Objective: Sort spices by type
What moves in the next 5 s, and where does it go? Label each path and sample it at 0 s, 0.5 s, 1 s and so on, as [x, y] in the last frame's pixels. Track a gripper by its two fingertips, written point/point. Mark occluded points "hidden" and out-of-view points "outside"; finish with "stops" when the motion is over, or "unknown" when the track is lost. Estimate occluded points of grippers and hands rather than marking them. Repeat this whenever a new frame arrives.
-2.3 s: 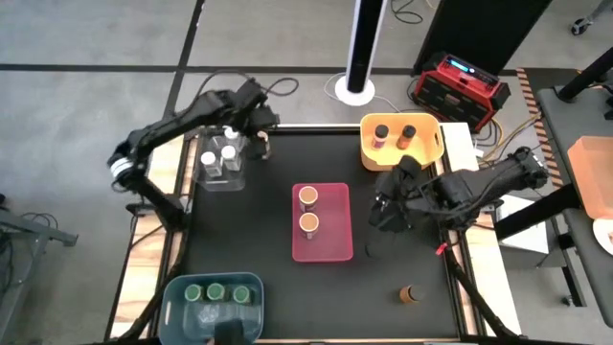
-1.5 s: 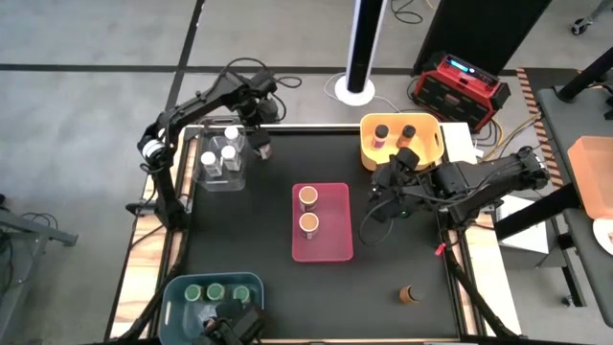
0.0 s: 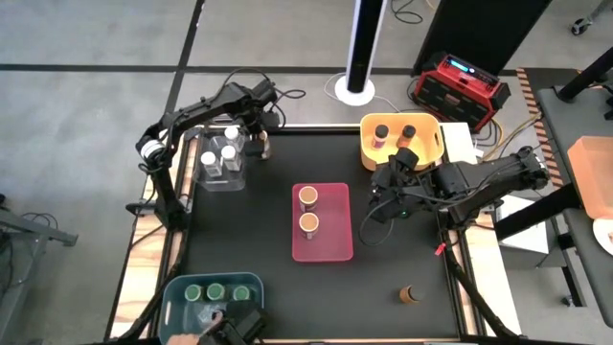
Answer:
spice jar with wooden lid: [262, 146] [262, 146] [262, 146] [262, 146] [262, 146] [262, 146] [262, 146] [267, 146] [275, 148] [285, 155] [304, 185]
left gripper: [267, 149]/[251, 139] [266, 149]/[253, 137] [266, 149]/[255, 136] [265, 149]/[257, 135] [265, 149]/[258, 136] [264, 148]/[260, 137] [263, 148]/[261, 137] [267, 149]/[266, 138] [272, 152]/[276, 140] [280, 161]/[288, 147] [299, 191]/[306, 177]
right gripper: [374, 210]/[375, 195] [374, 210]/[375, 195] [374, 210]/[375, 195] [374, 210]/[375, 195] [374, 210]/[375, 195] [374, 210]/[375, 195] [374, 210]/[375, 195] [369, 211]/[372, 193] [361, 212]/[365, 191] [350, 212]/[357, 189] [330, 211]/[341, 186]

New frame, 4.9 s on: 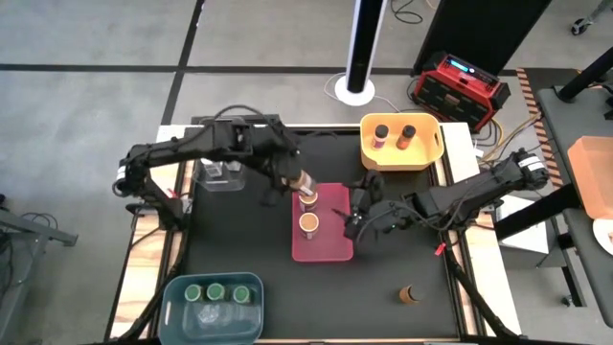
spice jar with wooden lid: [302, 181] [315, 198] [316, 200] [316, 202] [320, 206] [332, 214] [344, 223] [341, 225] [334, 226] stops
left gripper: [296, 188]/[304, 173] [310, 205]/[316, 191] [311, 207]/[317, 192] [312, 209]/[317, 194] [306, 214]/[314, 192] [303, 222]/[310, 192] [306, 237]/[304, 204] [315, 246]/[304, 215] [329, 246]/[323, 215] [336, 246]/[331, 216] [343, 245]/[340, 216]
right gripper: [332, 209]/[343, 185] [321, 218]/[332, 193] [317, 219]/[328, 196] [313, 220]/[324, 199] [314, 220]/[323, 201] [321, 224]/[328, 203] [330, 232]/[333, 210] [329, 235]/[330, 213] [325, 236]/[328, 214] [325, 238]/[328, 217] [324, 240]/[327, 219]

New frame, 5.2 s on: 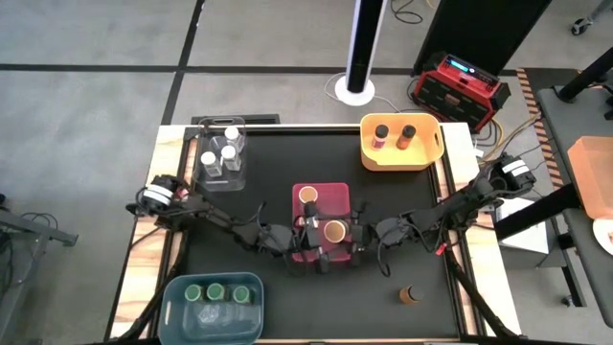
spice jar with wooden lid: [334, 232] [335, 235] [331, 228] [327, 216] [329, 216] [330, 215] stops
left gripper: [346, 245]/[343, 217] [350, 244]/[346, 222] [348, 234]/[343, 214] [347, 220]/[339, 201] stops
right gripper: [324, 241]/[327, 220] [324, 244]/[326, 223] [331, 241]/[333, 215] [349, 240]/[351, 209] [367, 251]/[360, 218] [380, 259]/[366, 223] stops

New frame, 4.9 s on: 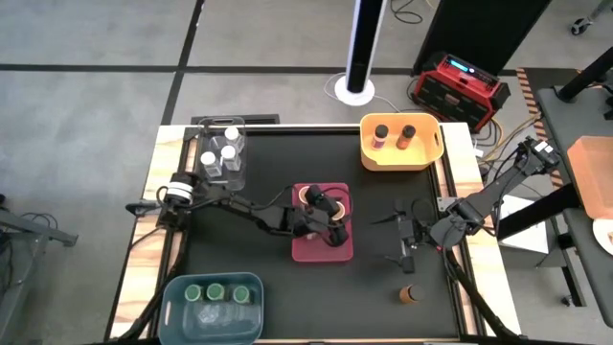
left gripper: [349, 218]/[342, 199] [348, 217]/[340, 198] [350, 217]/[339, 196] [351, 220]/[341, 196] [341, 223]/[326, 202] [320, 236]/[311, 215] [316, 235]/[305, 211] stops
right gripper: [384, 257]/[370, 223] [384, 257]/[370, 223] [384, 257]/[370, 223] [384, 256]/[370, 222] [382, 251]/[373, 216] [378, 248]/[379, 216] [399, 268]/[400, 239] [410, 300]/[414, 272] [408, 305]/[410, 279] stops

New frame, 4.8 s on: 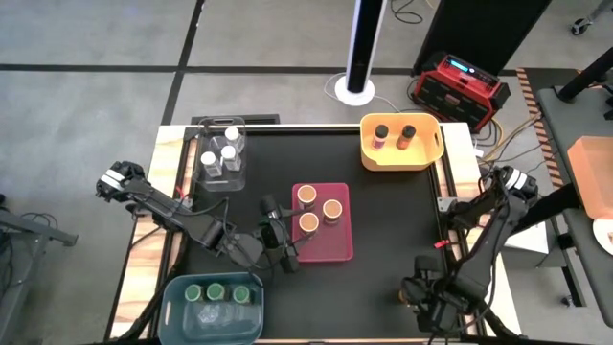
orange spice bottle with black cap: [411, 294] [411, 294] [411, 294] [392, 253] [373, 211] [383, 158] [403, 140] [401, 142] [393, 148] [388, 152] [387, 153]
left gripper: [315, 235]/[305, 211] [315, 235]/[305, 211] [315, 235]/[305, 211] [314, 230]/[303, 208] [313, 226]/[301, 206] [310, 222]/[298, 202] stops
right gripper: [407, 306]/[409, 283] [408, 303]/[409, 286] [408, 301]/[409, 287] [390, 260]/[391, 246] [372, 218]/[373, 204] [380, 161]/[386, 151] [397, 143]/[408, 133] [396, 146]/[406, 136] [388, 151]/[399, 142] [384, 154]/[395, 145] [382, 156]/[396, 144]

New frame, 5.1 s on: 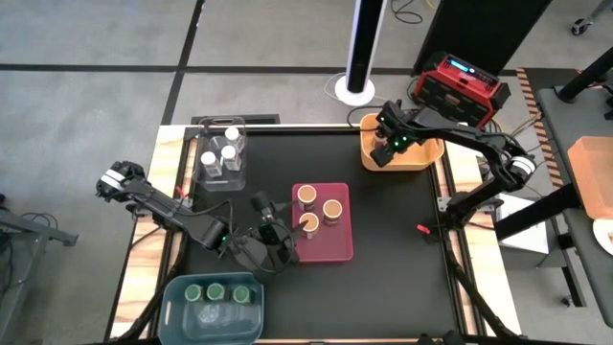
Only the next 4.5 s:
left gripper: [308, 220]/[296, 200] [309, 226]/[297, 204] [309, 231]/[299, 208] [309, 236]/[300, 211] [296, 233]/[292, 205] [250, 205]/[247, 182] [238, 196]/[233, 177] [236, 200]/[232, 181] [240, 204]/[237, 186] [241, 204]/[239, 188]
right gripper: [381, 156]/[397, 144] [373, 167]/[383, 153] [364, 178]/[370, 163] [357, 198]/[354, 181] [345, 208]/[343, 199] [375, 193]/[373, 188] [395, 192]/[393, 188] [406, 198]/[405, 194] [400, 209]/[399, 205] [396, 207]/[395, 203]

